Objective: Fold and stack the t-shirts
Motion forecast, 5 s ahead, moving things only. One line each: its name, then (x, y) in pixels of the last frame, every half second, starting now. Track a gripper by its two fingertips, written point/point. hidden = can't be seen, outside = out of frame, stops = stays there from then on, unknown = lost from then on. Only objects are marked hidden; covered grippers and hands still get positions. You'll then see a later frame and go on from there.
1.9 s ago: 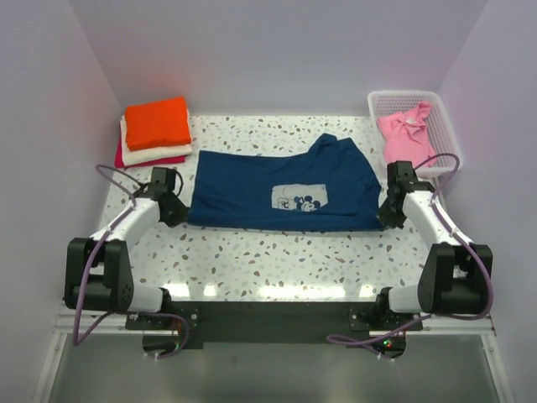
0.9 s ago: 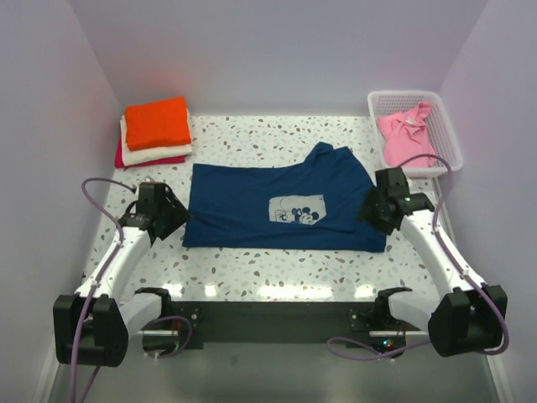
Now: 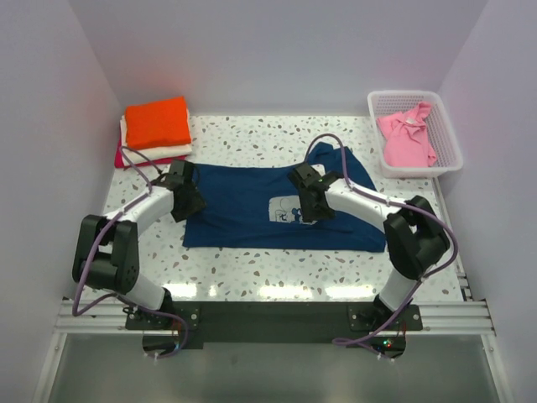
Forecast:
robot's left gripper: (187, 217)/(201, 209) (188, 215)/(199, 209) (189, 215)/(199, 210) (191, 214)/(197, 211) (190, 215)/(199, 210) (190, 214)/(199, 210) (193, 212)/(196, 210) (194, 210)/(194, 210) (189, 209)/(189, 209) (186, 209)/(186, 209) (177, 211)/(192, 202)
robot's right gripper: (312, 219)/(325, 217) (309, 222)/(322, 219) (314, 223)/(316, 223) (315, 223)/(315, 223) (309, 223)/(321, 221) (312, 226)/(318, 225) (317, 224)/(317, 224) (319, 218)/(319, 218) (318, 218)/(318, 218) (316, 212)/(316, 212) (315, 210)/(328, 210)

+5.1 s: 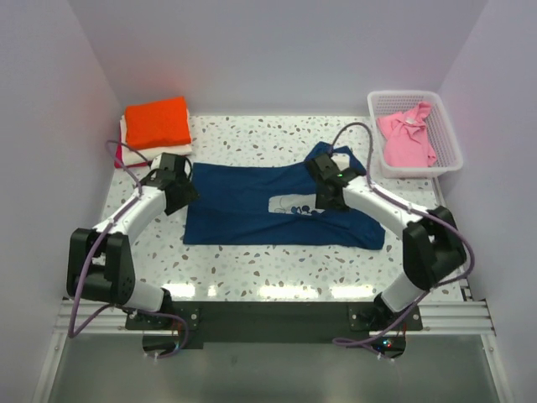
navy blue printed t-shirt: (288, 201) (288, 202) (288, 202) (281, 211) stops
robot's left gripper: (177, 208)/(193, 199) (212, 214)/(228, 209) (208, 232)/(222, 226) (200, 242)/(213, 234) (199, 242)/(212, 235) (199, 242)/(212, 235) (199, 242)/(212, 235) stops
robot's right gripper: (327, 206)/(341, 207) (343, 222)/(356, 226) (344, 230)/(358, 235) (348, 235)/(362, 241) (344, 230)/(354, 235) (338, 234)/(345, 237) (338, 230)/(340, 230) (337, 233)/(350, 237) (342, 240)/(359, 247) (341, 225)/(355, 231) (334, 233)/(342, 236)

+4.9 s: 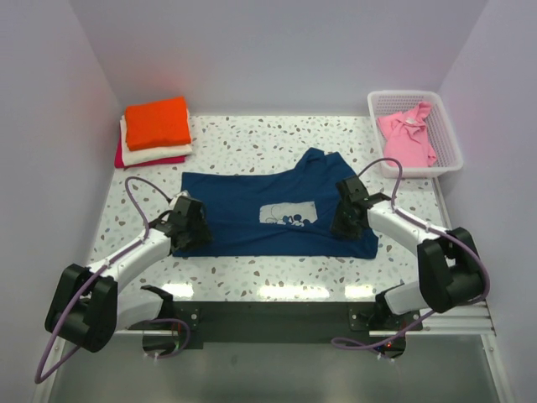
navy blue printed t-shirt: (279, 210) (279, 210) (279, 210) (279, 210) (279, 210) (279, 210) (279, 210) (279, 210) (277, 216) (273, 221) (273, 222)
robot's left gripper: (196, 244)/(209, 239) (196, 245)/(209, 239) (196, 245)/(209, 239) (196, 245)/(209, 239) (195, 245)/(209, 239) (195, 245)/(209, 239) (200, 225)/(216, 218) (210, 228)/(224, 220) (205, 236)/(219, 227) (198, 248)/(213, 238) (175, 195)/(188, 184)
robot's right gripper: (334, 233)/(344, 236) (337, 235)/(337, 235) (335, 225)/(335, 225) (320, 199)/(320, 199) (311, 193)/(311, 193) (303, 193)/(309, 193) (306, 190)/(325, 193) (330, 229)/(349, 235) (343, 247)/(360, 255) (347, 247)/(364, 256) (325, 165)/(342, 169)

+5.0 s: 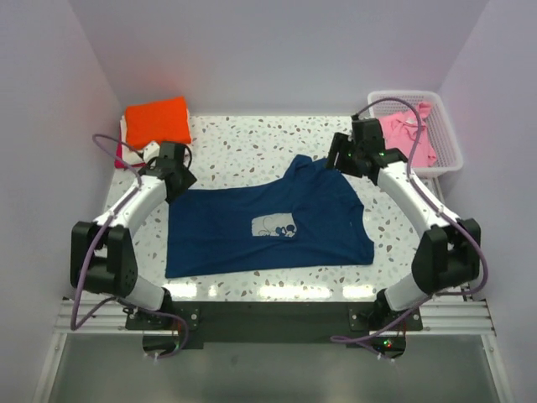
robot's left gripper: (175, 195)/(188, 184) (169, 197)/(181, 188) (169, 192)/(180, 183) (174, 189)/(176, 188) (176, 188)/(176, 188) (176, 186)/(176, 186) (180, 175)/(180, 175) (181, 177)/(181, 177) (173, 188)/(173, 188) (173, 205)/(173, 205) (172, 209)/(172, 209)
robot's right gripper: (325, 165)/(342, 169) (315, 153)/(330, 155) (314, 155)/(329, 157) (314, 152)/(328, 154) (315, 160)/(326, 161) (329, 162)/(329, 162) (335, 155)/(335, 155) (344, 161)/(344, 161) (350, 185)/(350, 185) (352, 205)/(353, 205) (351, 221)/(351, 221)

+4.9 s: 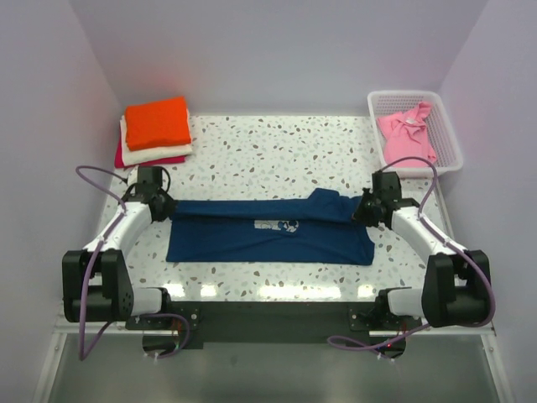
robot's left gripper: (172, 210)/(172, 210) (171, 200)/(171, 200) (174, 176)/(174, 176) (174, 183)/(174, 183) (171, 203)/(171, 203) (171, 213)/(171, 213) (167, 218)/(177, 208) (188, 214)/(199, 206) (195, 214)/(206, 208) stops
robot's right gripper: (352, 218)/(352, 219) (347, 224)/(347, 224) (343, 177)/(343, 177) (345, 187)/(345, 187) (350, 204)/(350, 205) (351, 219)/(351, 219) (344, 211)/(358, 219) (330, 190)/(344, 195) (332, 199)/(333, 200) (332, 205)/(333, 205) (327, 234)/(328, 234)

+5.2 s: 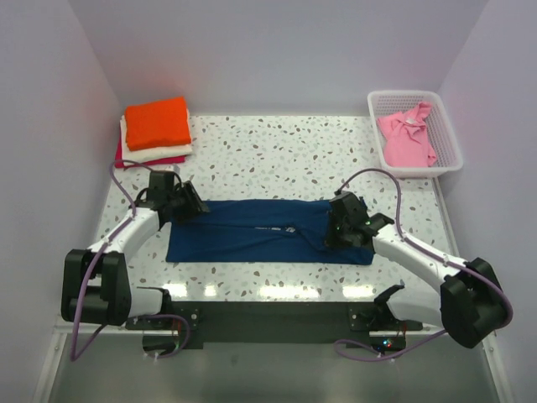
robot's left gripper: (197, 216)/(208, 210) (198, 217)/(209, 211) (198, 217)/(209, 211) (199, 217)/(210, 211) (199, 219)/(210, 213) (200, 219)/(211, 213) (200, 221)/(211, 215) (200, 221)/(211, 215) (205, 229)/(215, 223) (230, 241)/(244, 239) (267, 253)/(279, 255)
robot's right gripper: (324, 242)/(326, 243) (317, 243)/(327, 244) (311, 230)/(326, 230) (305, 239)/(312, 239) (300, 239)/(310, 238) (313, 229)/(327, 229) (315, 237)/(320, 237) (301, 247)/(302, 247) (287, 253)/(288, 253) (300, 240)/(314, 241) (329, 244)/(342, 246)

